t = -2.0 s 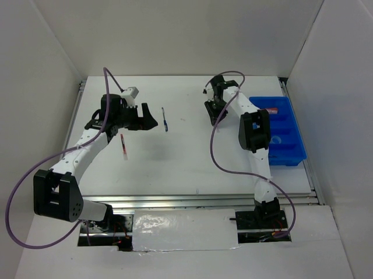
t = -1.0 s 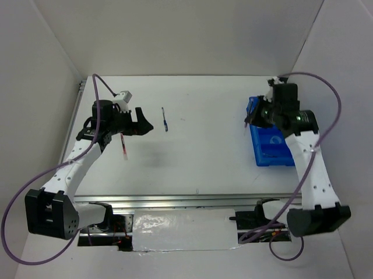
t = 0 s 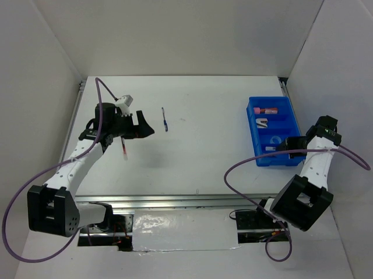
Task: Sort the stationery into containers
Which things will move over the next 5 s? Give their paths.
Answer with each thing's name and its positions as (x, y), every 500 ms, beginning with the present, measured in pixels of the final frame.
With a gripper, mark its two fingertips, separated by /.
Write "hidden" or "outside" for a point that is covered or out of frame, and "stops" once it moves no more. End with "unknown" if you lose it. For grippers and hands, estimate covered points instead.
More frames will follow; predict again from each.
blue pen: (164, 119) (164, 119) (164, 119) (164, 119) (164, 119) (164, 119) (166, 122) (179, 122) (194, 122) (212, 124) (258, 134)
robot's left gripper: (139, 131)/(153, 131) (139, 130)/(154, 129) (139, 130)/(154, 129) (135, 125)/(151, 124) (154, 121)/(167, 120) (162, 124)/(168, 124) (166, 129)/(169, 129) (185, 123)/(187, 124) (193, 124)/(195, 124) (192, 126)/(199, 126) (165, 119)/(181, 118)
robot's right gripper: (278, 149)/(278, 149) (283, 150)/(283, 150) (282, 148)/(283, 152) (273, 138)/(275, 146) (262, 125)/(268, 132) (261, 126)/(268, 132) (252, 124)/(259, 130) (219, 119)/(227, 125) (195, 113)/(203, 118) (197, 116)/(198, 117) (283, 128)/(284, 128)

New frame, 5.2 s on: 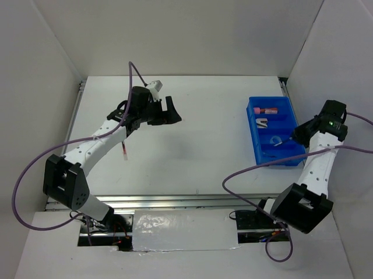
blue pen: (287, 140) (282, 146) (277, 150) (276, 150) (277, 150) (276, 153) (276, 156) (276, 156) (276, 156) hidden (276, 156)
red pen: (124, 147) (124, 147) (124, 147) (124, 147) (124, 147) (124, 147) (124, 147) (123, 147) (132, 149) (163, 157) (176, 166)
robot's left gripper: (165, 120)/(181, 118) (162, 122)/(178, 121) (161, 122)/(177, 120) (161, 122)/(177, 121) (161, 122)/(177, 120) (159, 122)/(175, 120) (120, 138)/(136, 133) (113, 152)/(127, 148) (127, 150)/(129, 149) (164, 157)/(165, 157) (174, 170)/(175, 170)
robot's right gripper: (292, 137)/(293, 137) (289, 144)/(290, 144) (281, 151)/(282, 152) (282, 151)/(282, 152) (285, 150)/(285, 151) (284, 148)/(285, 152) (272, 139)/(273, 142) (246, 133)/(248, 134) (229, 129)/(239, 119) (200, 152)/(199, 142) (183, 169)/(180, 162)

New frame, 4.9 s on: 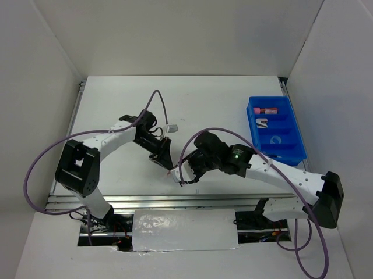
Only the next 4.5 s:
red pen: (175, 167) (176, 162) (174, 160) (188, 151) (212, 138) hidden hidden (273, 152) stops
robot's left gripper: (173, 170)/(173, 170) (175, 172)/(175, 172) (174, 167)/(175, 167) (173, 166)/(175, 165) (161, 155)/(170, 151) (163, 152)/(171, 150) (163, 153)/(172, 151) (162, 152)/(172, 150) (158, 146)/(169, 146) (130, 128)/(147, 132)
robot's right gripper: (185, 169)/(181, 162) (181, 167)/(178, 162) (178, 167)/(176, 165) (177, 163)/(176, 162) (229, 140)/(229, 139) (282, 146)/(282, 146) (287, 148)/(287, 147) (284, 149)/(283, 147) (284, 149)/(283, 141) (256, 127)/(273, 113)

